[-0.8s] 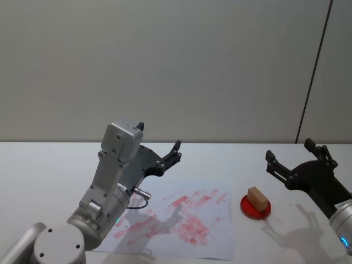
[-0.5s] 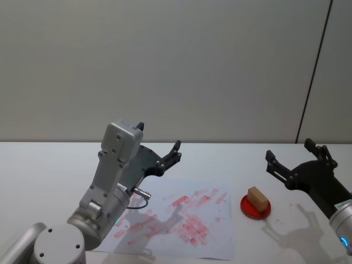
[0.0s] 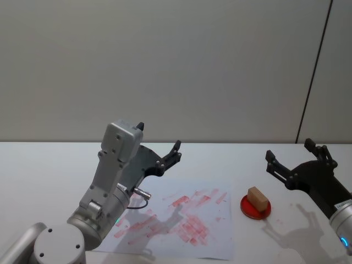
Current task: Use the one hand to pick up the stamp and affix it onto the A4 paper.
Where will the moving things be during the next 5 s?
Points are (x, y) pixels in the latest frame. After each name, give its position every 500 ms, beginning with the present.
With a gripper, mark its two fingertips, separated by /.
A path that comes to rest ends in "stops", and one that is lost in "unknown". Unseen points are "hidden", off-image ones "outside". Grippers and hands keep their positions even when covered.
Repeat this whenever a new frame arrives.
wooden block stamp: (257, 199) (257, 199) (257, 199) (257, 199) (257, 199) (257, 199) (257, 199) (257, 199) (254, 200) (243, 193) (228, 181)
robot's right gripper: (270, 153)/(306, 141) (270, 153)/(306, 141) (271, 155)/(308, 143) (278, 175)/(314, 162) (267, 195)/(300, 180) (251, 201)/(283, 186) (239, 201)/(269, 187) (238, 199)/(260, 188) (244, 196)/(252, 192) (242, 189)/(249, 185) (223, 173)/(230, 169)

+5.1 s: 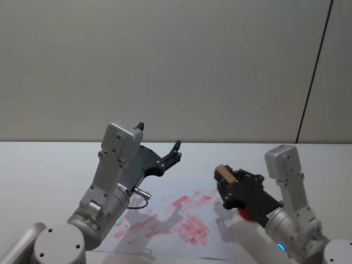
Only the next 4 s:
wooden block stamp: (225, 178) (204, 206) (193, 219) (189, 221) (209, 205) (235, 185) (251, 177) (253, 187) (255, 196)
robot's right gripper: (215, 174)/(222, 170) (192, 200)/(199, 194) (185, 224)/(191, 218) (181, 221)/(187, 216) (183, 190)/(189, 186) (223, 163)/(230, 160) (251, 177)/(258, 173) (254, 188)/(261, 184) (247, 190)/(255, 185)

